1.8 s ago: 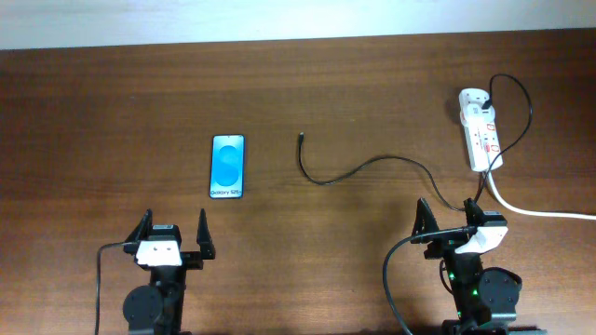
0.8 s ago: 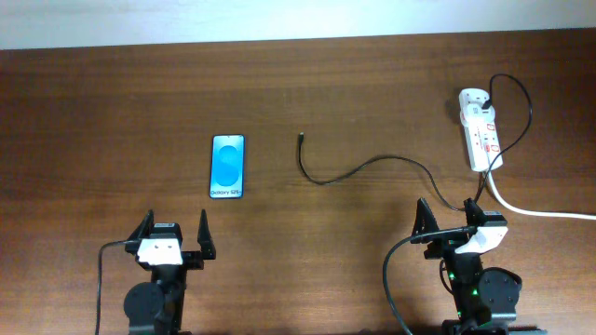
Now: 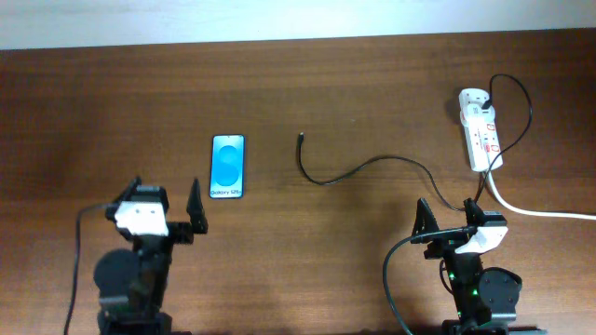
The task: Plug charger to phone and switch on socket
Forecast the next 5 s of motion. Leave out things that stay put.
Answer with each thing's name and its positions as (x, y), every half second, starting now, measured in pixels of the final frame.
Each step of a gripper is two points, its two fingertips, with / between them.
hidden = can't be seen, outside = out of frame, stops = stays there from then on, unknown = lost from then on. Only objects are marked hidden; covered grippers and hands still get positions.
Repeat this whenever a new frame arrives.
robot's left gripper: (139, 180)/(194, 180) (154, 146)/(205, 149) (167, 153)/(214, 154) (170, 155)/(216, 155) (190, 149)/(237, 149) (201, 160)/(246, 158) stops

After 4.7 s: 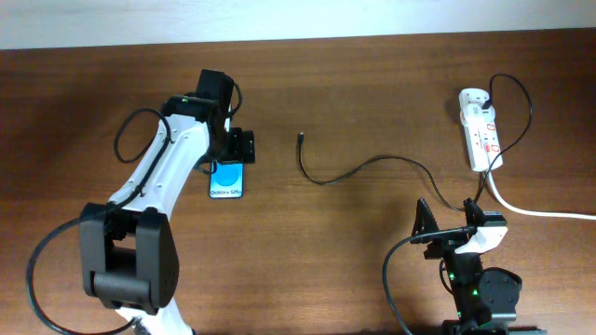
blue-screen smartphone: (227, 167) (227, 167) (227, 167) (227, 167) (227, 167) (227, 167) (226, 167) (226, 167) (225, 167) (226, 159) (228, 149)
robot's left gripper: (202, 162)/(245, 158) (203, 161)/(246, 158) (203, 146)/(247, 144) (210, 158)/(251, 157) (210, 159)/(251, 160) (209, 160)/(249, 160) (207, 164)/(247, 164) (209, 164)/(247, 164) (213, 163)/(243, 163) (215, 155)/(245, 154) (213, 146)/(245, 145)

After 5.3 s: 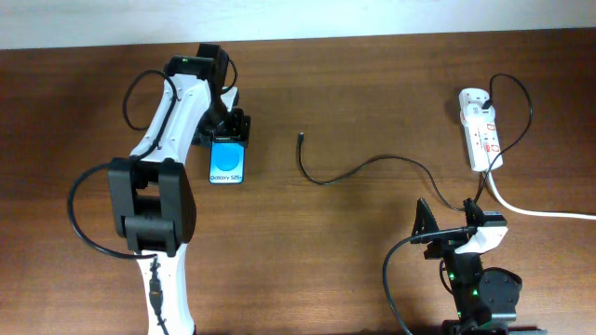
blue-screen smartphone: (228, 150) (228, 153) (228, 155) (237, 154) (242, 149) (239, 161) (239, 162) (237, 164) (237, 167) stops
robot's left gripper: (213, 146)/(245, 145) (213, 146)/(245, 146) (213, 151)/(245, 150) (231, 144)/(261, 140) (228, 144)/(258, 140) (225, 156)/(255, 154) (224, 158)/(258, 157) (221, 163)/(259, 162) (219, 167)/(259, 166) (213, 168)/(254, 166) (221, 176)/(260, 168)

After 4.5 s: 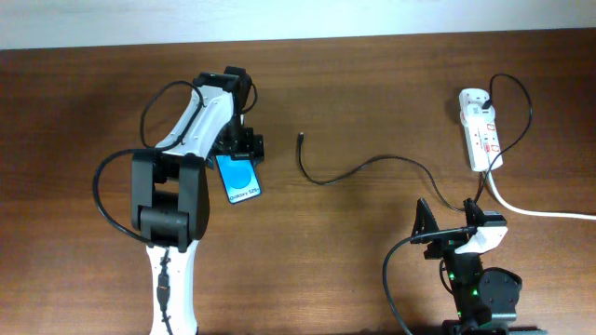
blue-screen smartphone: (236, 171) (236, 171) (237, 171) (238, 165) (242, 145) (241, 118) (241, 106) stops
robot's left gripper: (213, 168)/(254, 166) (221, 176)/(260, 168) (224, 176)/(257, 169) (226, 171)/(256, 164) (229, 150)/(260, 145) (226, 121)/(259, 115) (226, 111)/(259, 106) stops

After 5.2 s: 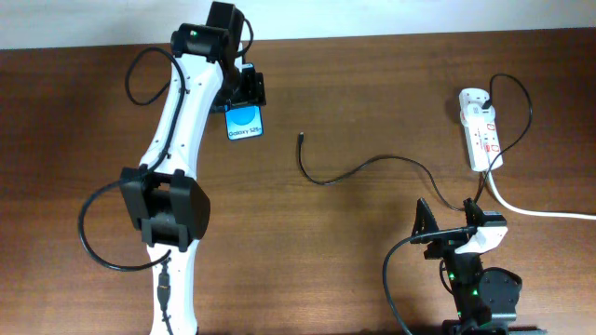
blue-screen smartphone: (241, 102) (244, 101) (247, 109) (251, 117) (254, 117) (250, 113) (244, 112) (250, 113) (284, 125) (314, 136) (318, 136)
robot's left gripper: (226, 109)/(259, 103) (229, 109)/(262, 103) (238, 113)/(269, 102) (239, 133)/(264, 110) (258, 133)/(276, 102) (246, 131)/(260, 98) (246, 131)/(260, 98) (253, 129)/(265, 95) (286, 147)/(304, 117) (313, 153)/(331, 122) (320, 154)/(337, 122)
robot's right gripper: (422, 200)/(466, 200) (422, 200)/(466, 200) (422, 200)/(466, 200) (422, 200)/(466, 200) (422, 200)/(466, 199) (437, 188)/(476, 190) (422, 152)/(460, 163) (400, 134)/(430, 152) (388, 135)/(406, 152) (344, 137)/(360, 144) (329, 137)/(342, 143)

